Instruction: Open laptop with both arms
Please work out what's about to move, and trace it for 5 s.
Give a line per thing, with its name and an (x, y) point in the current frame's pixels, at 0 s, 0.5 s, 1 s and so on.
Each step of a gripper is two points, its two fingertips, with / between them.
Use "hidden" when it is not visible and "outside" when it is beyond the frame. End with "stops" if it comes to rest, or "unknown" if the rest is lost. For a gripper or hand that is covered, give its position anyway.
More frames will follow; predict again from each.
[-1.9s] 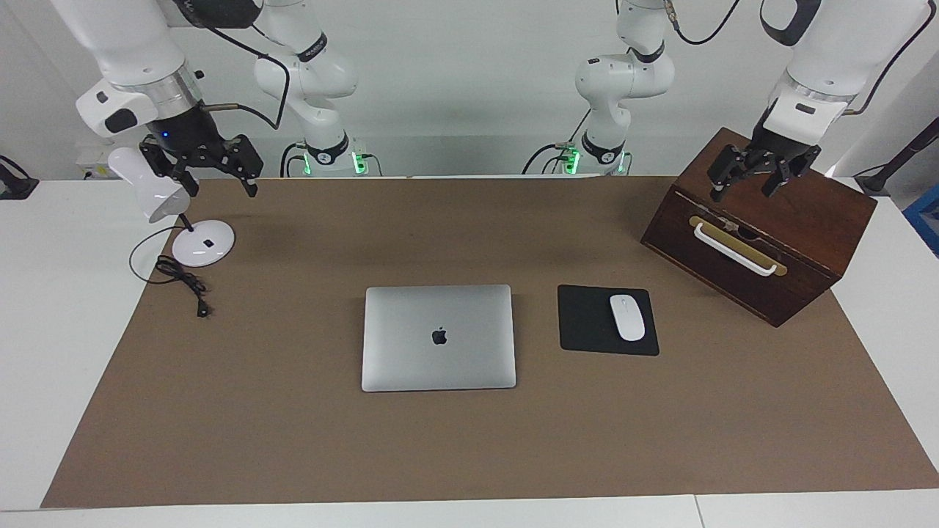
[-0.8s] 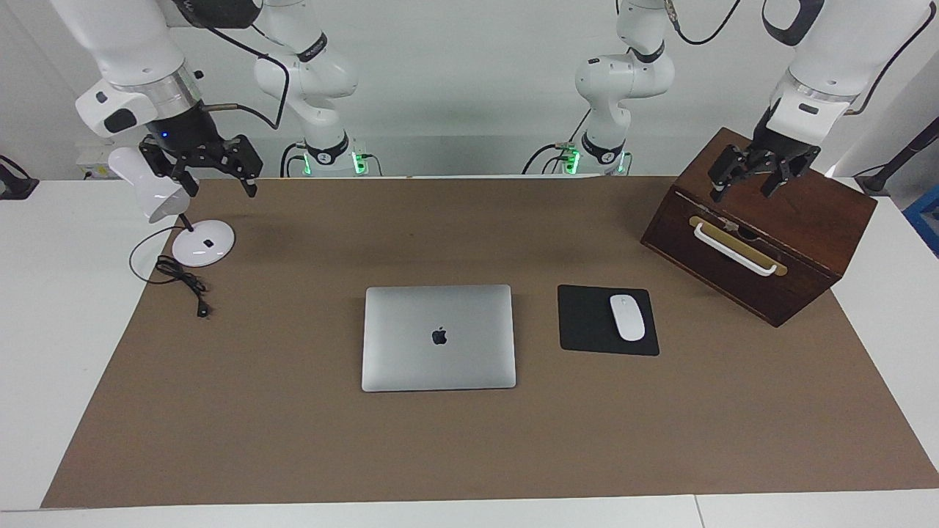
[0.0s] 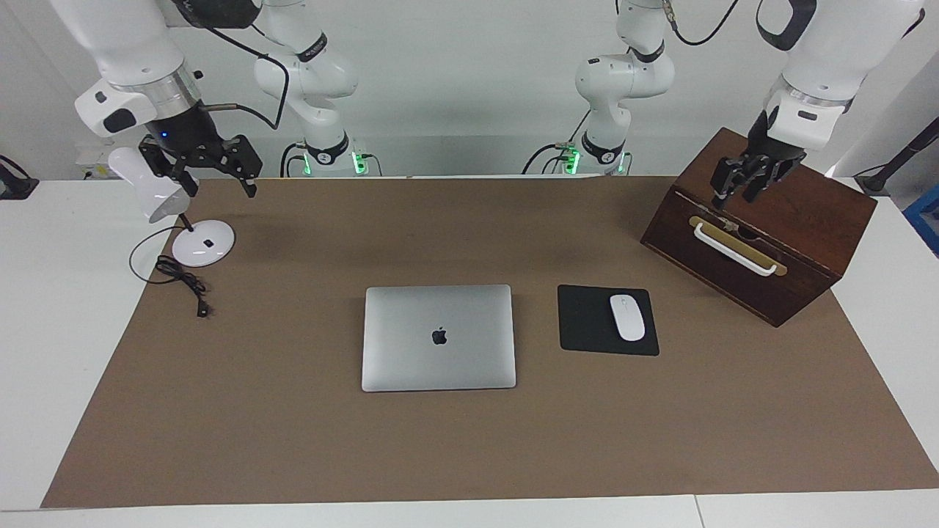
robot's left gripper: (719, 204)/(749, 197) (707, 203)/(708, 203) (668, 209)/(668, 209) (650, 216)/(650, 215) (634, 224)/(634, 224) (621, 243)/(620, 243) (586, 263)/(586, 263) (551, 276)/(551, 275) (529, 291)/(529, 290) (508, 299)/(508, 299) (497, 298)/(497, 298)
robot's right gripper: (196, 193)/(250, 193) (196, 193)/(250, 194) (195, 193)/(250, 194) (194, 193)/(249, 194) (195, 193)/(250, 194) (197, 194)/(252, 194) (213, 194)/(268, 193) (249, 192)/(304, 187) (281, 198)/(333, 191) (311, 205)/(360, 195) (335, 221)/(381, 207)

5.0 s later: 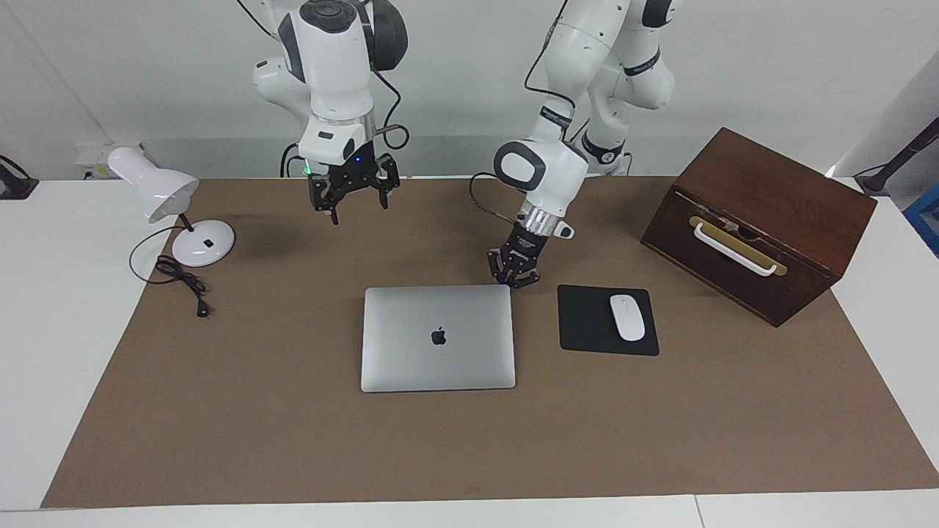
robot's right gripper: (336, 222)/(381, 208) (351, 233)/(389, 218) (370, 252)/(402, 236) (384, 266)/(410, 250) (402, 278)/(420, 262) (417, 285)/(430, 268) (425, 297)/(434, 278) (416, 307)/(425, 288) (419, 308)/(429, 291) stops

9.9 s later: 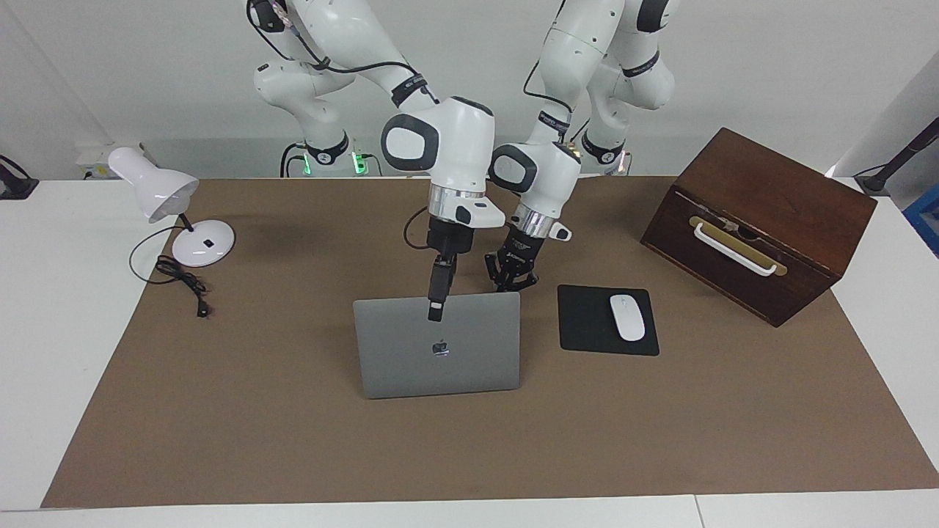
robot's right gripper: (435, 319)/(441, 300) (435, 324)/(441, 304) (432, 330)/(438, 308) (428, 335)/(434, 313) (428, 337)/(435, 315) (428, 339)/(435, 317) (427, 343)/(435, 321) (427, 346)/(435, 324) (426, 350)/(434, 329) stops

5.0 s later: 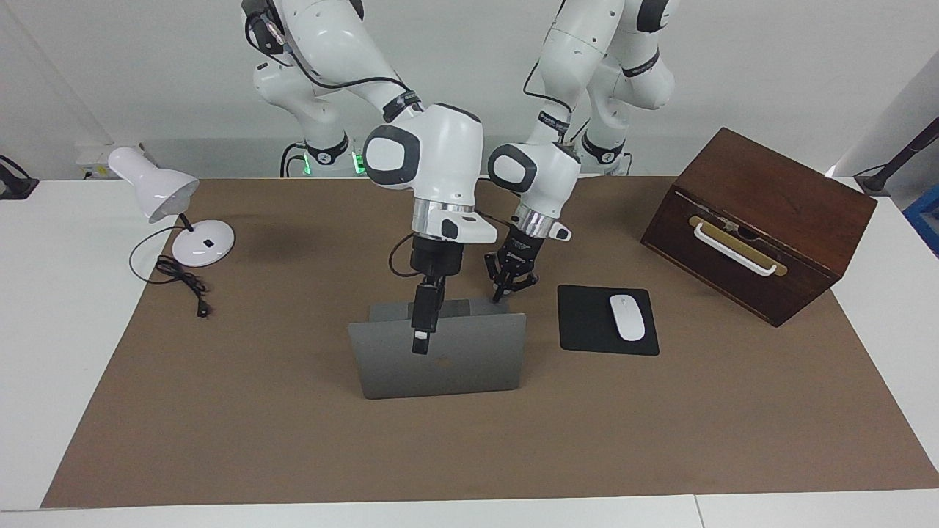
robot's left gripper: (496, 302)/(495, 302) (496, 302)/(495, 302) (496, 302)/(495, 302) (496, 305)/(496, 305) (524, 331)/(523, 331) (549, 349)/(549, 349) (599, 369)/(598, 369) (640, 372)/(639, 371) (691, 354)/(691, 353) (715, 305)/(716, 304) (727, 245)/(727, 245)
robot's right gripper: (420, 352)/(429, 333) (411, 349)/(421, 330) (398, 337)/(417, 315) (390, 319)/(417, 295) (363, 306)/(402, 282) (304, 273)/(357, 254) (275, 247)/(335, 234) (246, 235)/(308, 227) (226, 221)/(287, 216) (205, 204)/(266, 201) (201, 190)/(260, 190)

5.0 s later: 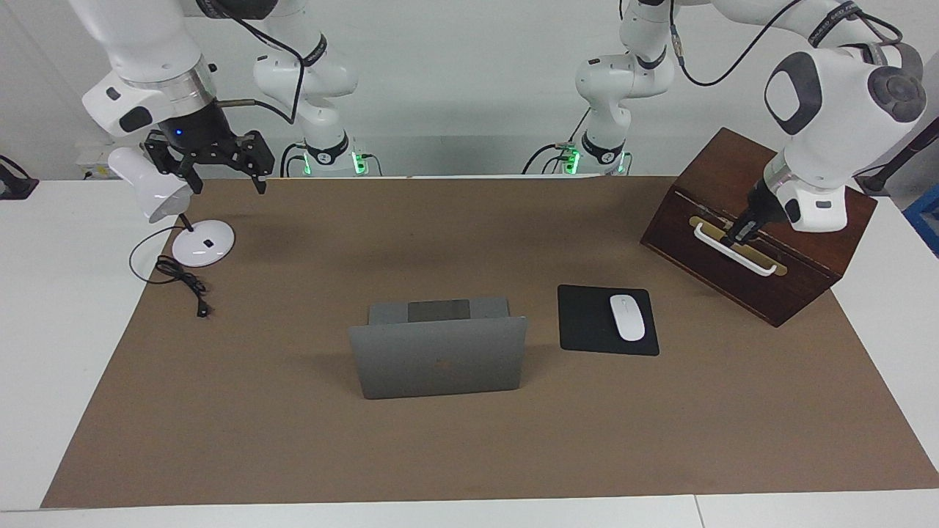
robot's left gripper: (728, 240)/(728, 240) (729, 185)/(729, 185) (735, 178)/(735, 178) (737, 193)/(737, 193) (728, 200)/(753, 185) (717, 210)/(752, 195) (710, 213)/(749, 201) (721, 211)/(761, 201) (721, 217)/(761, 206) (717, 209)/(759, 198) (716, 208)/(758, 198)

